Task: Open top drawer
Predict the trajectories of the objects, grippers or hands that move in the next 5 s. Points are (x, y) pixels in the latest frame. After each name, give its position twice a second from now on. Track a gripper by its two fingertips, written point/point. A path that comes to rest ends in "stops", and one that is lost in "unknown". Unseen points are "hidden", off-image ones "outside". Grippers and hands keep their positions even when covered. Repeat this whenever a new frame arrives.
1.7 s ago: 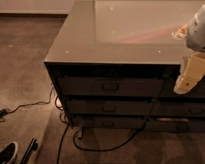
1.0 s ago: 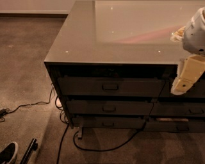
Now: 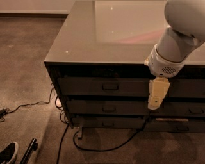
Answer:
robot gripper with tan fingers: (152, 108)/(145, 63) (139, 107)/(136, 67) (133, 108)/(131, 71) (129, 111)/(129, 75) (126, 114)/(127, 78) (122, 115)/(126, 79) (116, 113)/(121, 78) (115, 113)/(121, 80) (116, 114)/(123, 81) (115, 112)/(123, 80) (115, 109)/(123, 79)

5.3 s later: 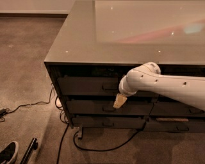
gray drawer with metal handle: (111, 86) (111, 86) (111, 86) (111, 86) (111, 86) (111, 87) (111, 87) (111, 88) (111, 89) (111, 90) (111, 91)
green snack bag: (107, 70) (107, 70) (107, 71) (107, 71) (107, 71) (107, 72) (107, 72) (107, 73) (107, 74) (107, 76) (107, 78)
robot gripper with tan fingers: (115, 107)/(123, 77) (116, 105)/(123, 77) (117, 102)/(123, 78) (118, 97)/(123, 81) (119, 93)/(122, 83) (119, 95)/(122, 82) (118, 97)/(122, 80) (117, 106)/(118, 79) (117, 112)/(111, 80) (118, 110)/(114, 83) (121, 103)/(121, 89)

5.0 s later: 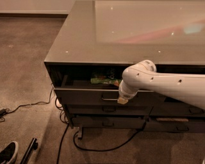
green snack bag: (107, 78) (107, 79) (107, 79) (107, 80) (107, 80) (108, 82) stops
robot gripper with tan fingers: (121, 103)/(121, 89) (121, 103)/(122, 90) (122, 104)/(122, 91) (122, 104)/(123, 92) (122, 104)/(123, 92) (120, 114)/(122, 87) (120, 117)/(122, 86) (121, 115)/(124, 84) (125, 117)/(128, 83) (129, 118)/(130, 84) (127, 117)/(127, 82)

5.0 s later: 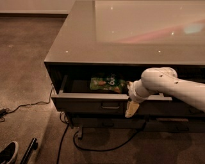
gray drawer with metal handle: (111, 95) (111, 95) (111, 95) (111, 95) (111, 95) (111, 97) (111, 102) (111, 100) (111, 97) (111, 97) (111, 100)
green snack bag: (108, 83) (108, 83) (108, 83) (108, 83) (108, 83) (108, 86) (108, 93) (108, 90) (108, 86) (108, 86) (108, 90)
robot gripper with tan fingers: (127, 117)/(127, 82) (126, 118)/(124, 83) (126, 119)/(123, 85) (127, 120)/(124, 88) (128, 121)/(124, 92) (129, 117)/(126, 97) (131, 120)/(129, 106) (132, 121)/(129, 101) (133, 123)/(129, 95) (134, 134)/(129, 96) (135, 137)/(130, 102)

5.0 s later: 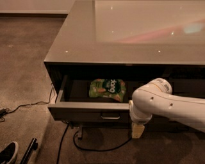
gray drawer with metal handle: (111, 100) (111, 105) (111, 109) stops
green snack bag: (108, 90) (108, 97) (107, 102) stops
robot gripper with tan fingers: (135, 137)/(130, 102) (137, 137)/(133, 111) (138, 142)/(133, 111) (145, 152)/(137, 108) (148, 154)/(140, 108) (148, 150)/(140, 103) (146, 140)/(140, 96) (147, 132)/(141, 88) (145, 122)/(140, 88) (142, 113)/(138, 90) (140, 109)/(137, 95)

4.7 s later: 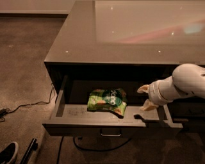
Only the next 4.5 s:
gray drawer with metal handle: (111, 109) (111, 109) (111, 109) (111, 109) (112, 110) (112, 112) (112, 113) stops
green snack bag: (107, 102) (107, 102) (107, 102) (107, 102) (107, 104) (108, 106) (108, 107) (108, 109) stops
robot gripper with tan fingers: (141, 109)/(138, 91) (139, 109)/(137, 96) (138, 108)/(136, 101) (137, 110)/(136, 106) (139, 116)/(138, 112) (142, 122)/(140, 118) (143, 126)/(142, 122) (144, 128)/(142, 123) stops

